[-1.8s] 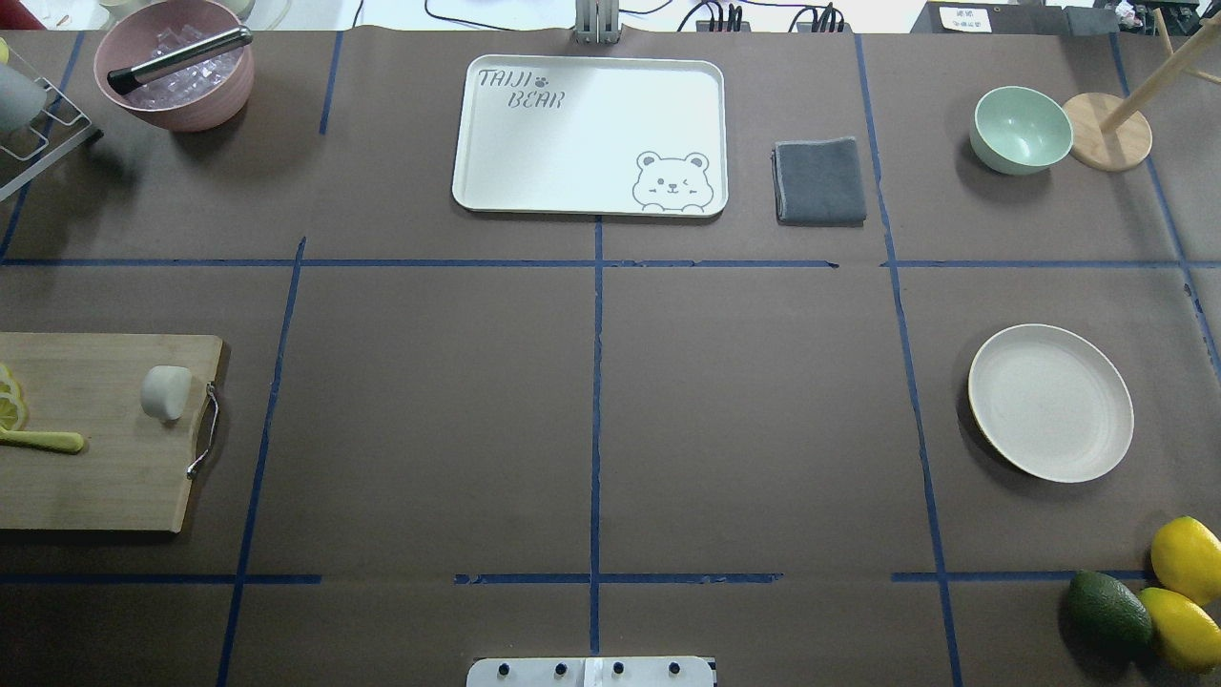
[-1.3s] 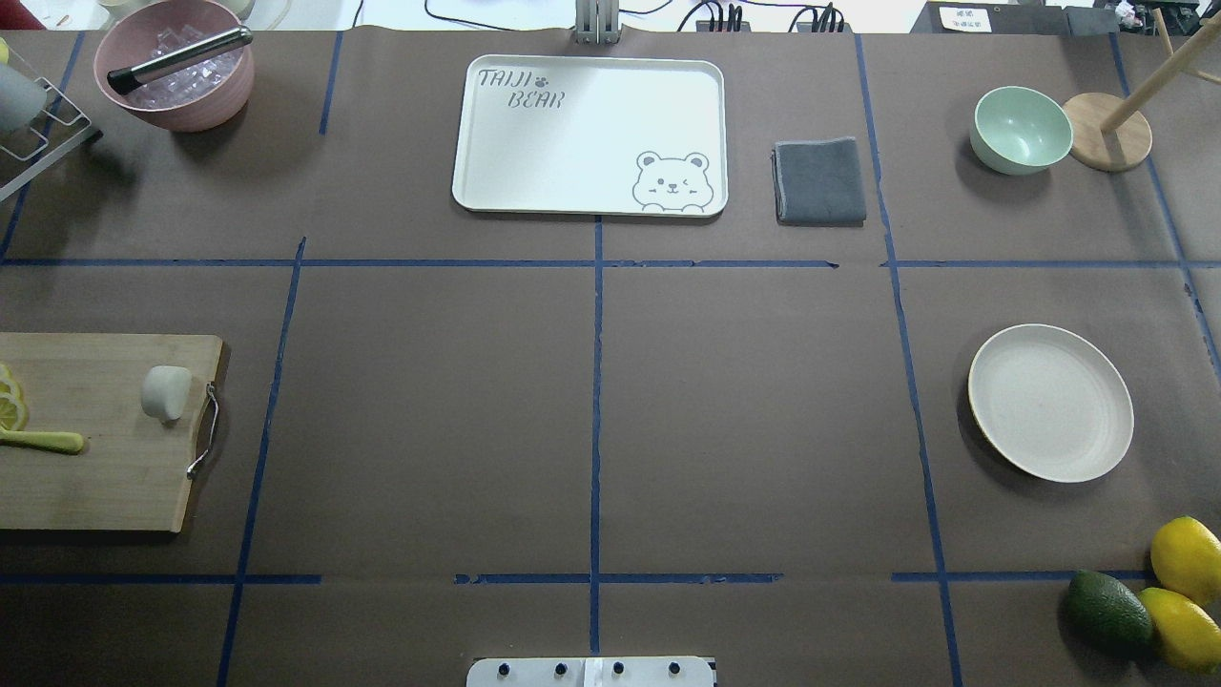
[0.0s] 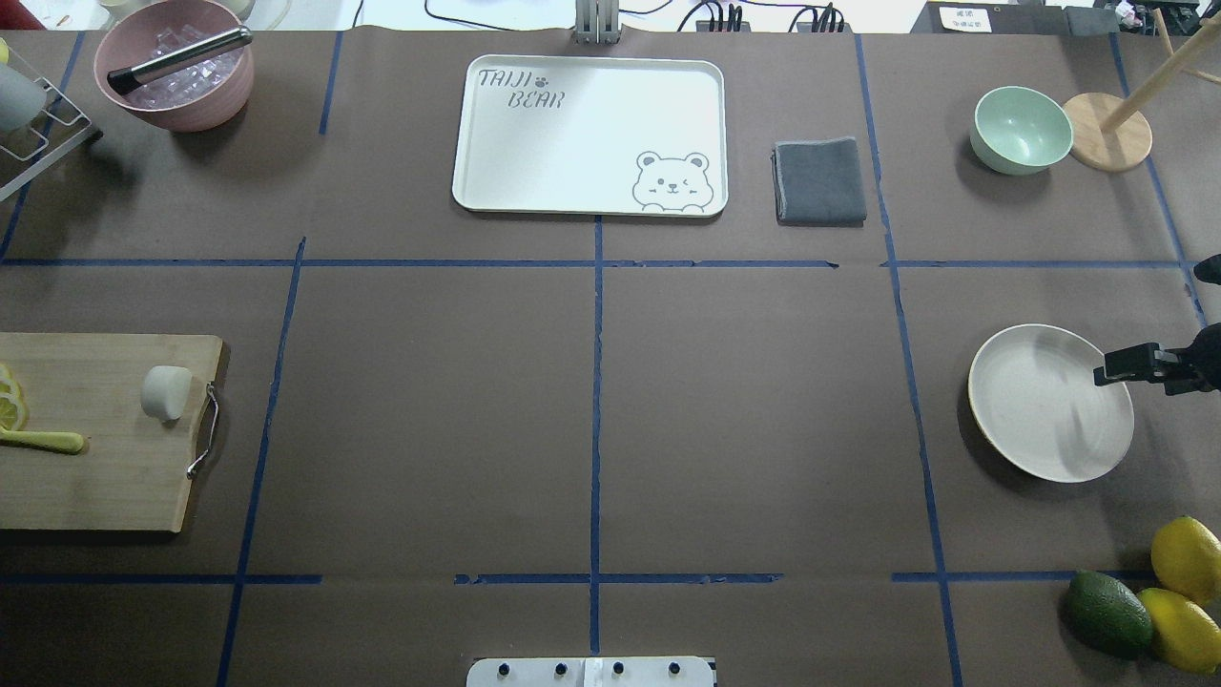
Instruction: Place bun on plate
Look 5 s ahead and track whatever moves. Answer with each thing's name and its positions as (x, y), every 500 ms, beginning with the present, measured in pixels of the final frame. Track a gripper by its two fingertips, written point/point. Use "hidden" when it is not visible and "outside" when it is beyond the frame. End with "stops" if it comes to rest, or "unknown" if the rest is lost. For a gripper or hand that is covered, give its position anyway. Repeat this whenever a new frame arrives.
round white plate: (1051, 403) (1051, 403) (1051, 403) (1049, 402) (1000, 383) (865, 378) (730, 373) (595, 368) (595, 380) stops
robot's right gripper: (1100, 376)/(1165, 385) (1096, 405)/(1160, 412) (1101, 411)/(1146, 416) (1118, 413)/(1122, 414) (1079, 379)/(1082, 379) (908, 325)/(911, 326) (727, 366)/(730, 368) (670, 386)/(673, 387) (669, 395)/(674, 397) (650, 373)/(693, 389) (669, 323)/(737, 348)

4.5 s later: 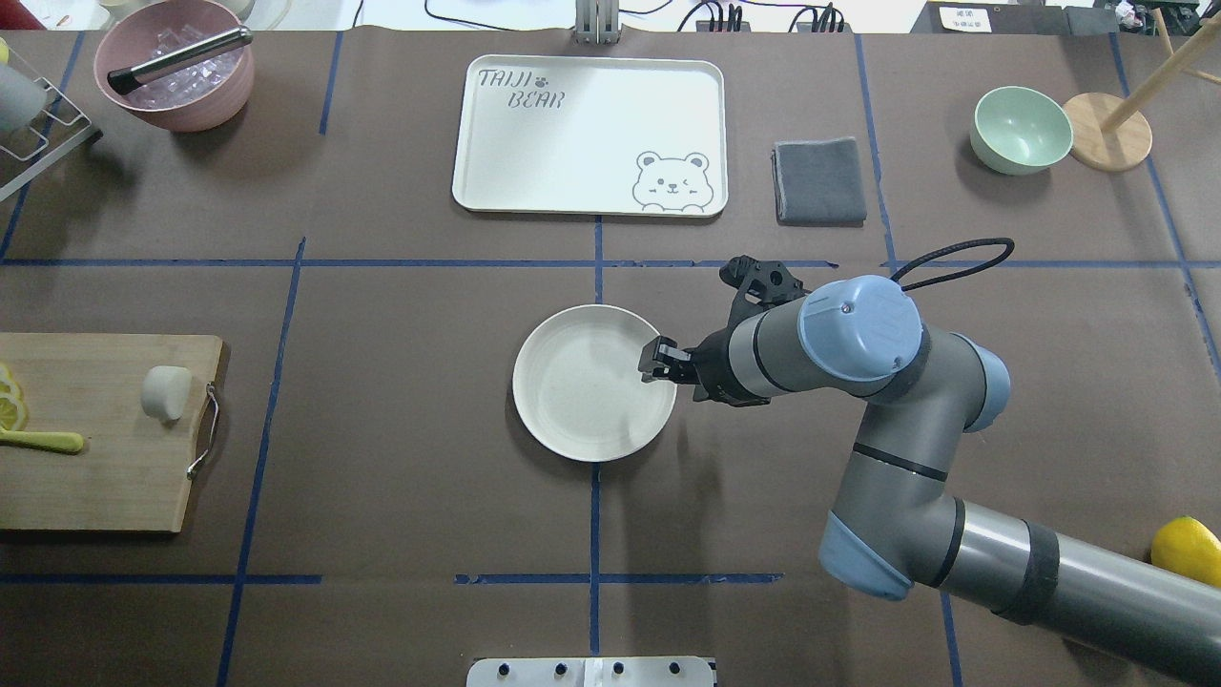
robot's left gripper: outside outside outside/(12, 274) (71, 356)/(149, 351) (119, 375)/(192, 372) (128, 378)/(198, 376) (129, 394)/(199, 392) (137, 404)/(198, 403) (126, 406)/(180, 404) (135, 402)/(188, 401) (140, 403)/(187, 403)
robot's right gripper: (651, 375)/(692, 391) (667, 325)/(734, 351) (742, 267)/(816, 283) (834, 221)/(909, 228) (935, 200)/(1013, 198) (1022, 193)/(1100, 184) (1066, 196)/(1144, 186) (1088, 194)/(1167, 184) (1091, 192)/(1171, 182) (1094, 195)/(1173, 185) (1097, 200)/(1177, 190)

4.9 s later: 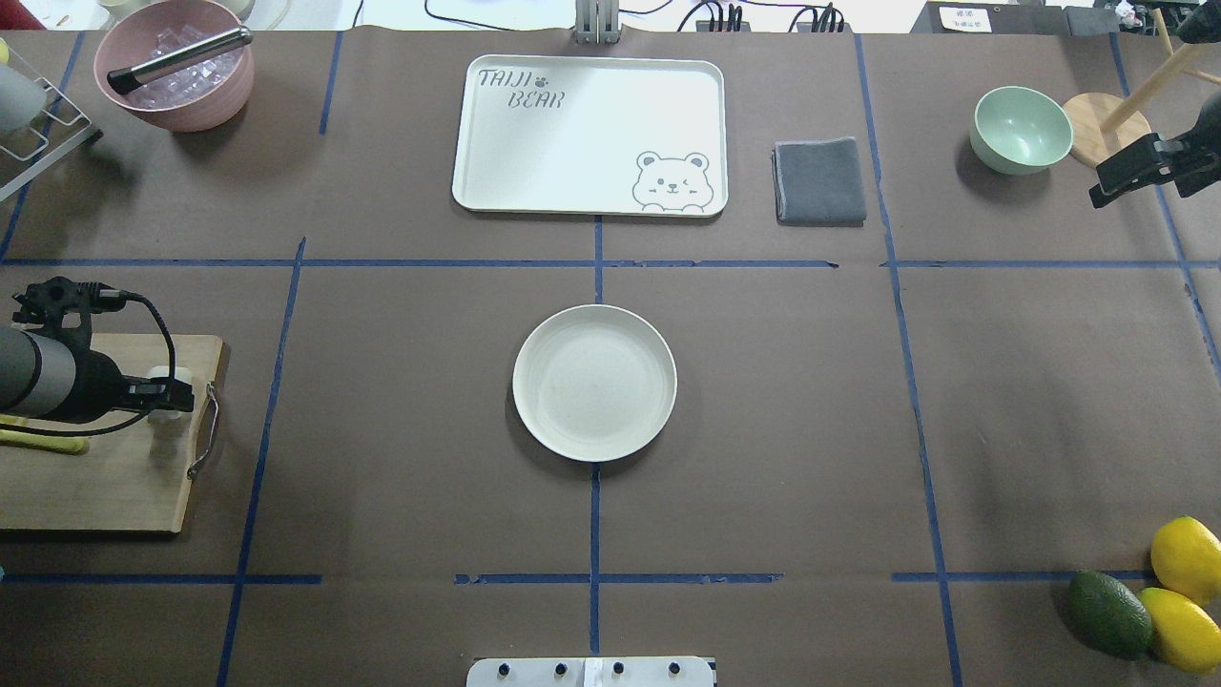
white bun: (166, 391) (168, 389) (169, 380) (239, 332) (449, 353) (574, 371) (602, 384) stops
robot's left gripper: (139, 403)/(188, 403) (155, 400)/(177, 399) (160, 389)/(175, 388) (229, 343)/(247, 342) (430, 360)/(448, 357) (558, 388)/(575, 385) (598, 396)/(617, 393) (592, 398)/(614, 395) (570, 401)/(625, 394) (547, 376)/(621, 369) (434, 321)/(514, 321)
robot's right gripper: (1097, 200)/(1177, 190) (1097, 201)/(1177, 191) (1105, 204)/(1185, 194) (1177, 207)/outside outside outside outside outside outside outside outside

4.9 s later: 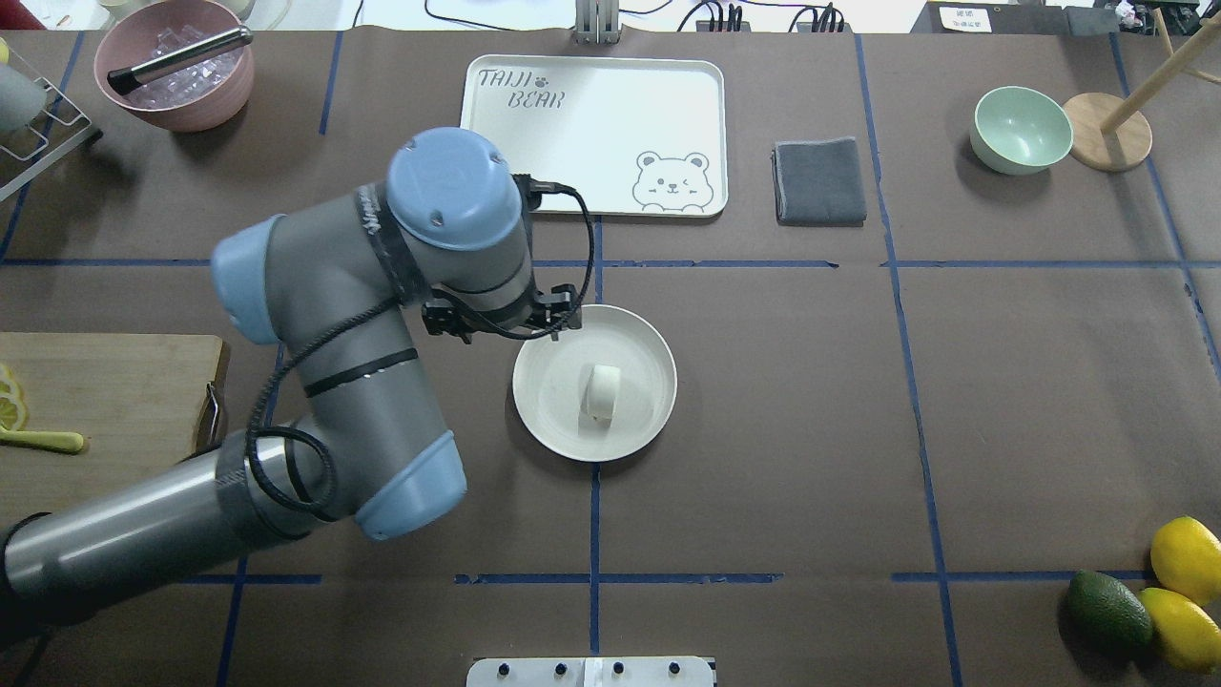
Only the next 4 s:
robot's left gripper: (467, 335)/(546, 333) (294, 268)/(374, 277) (62, 212)/(141, 231) outside outside outside outside outside outside

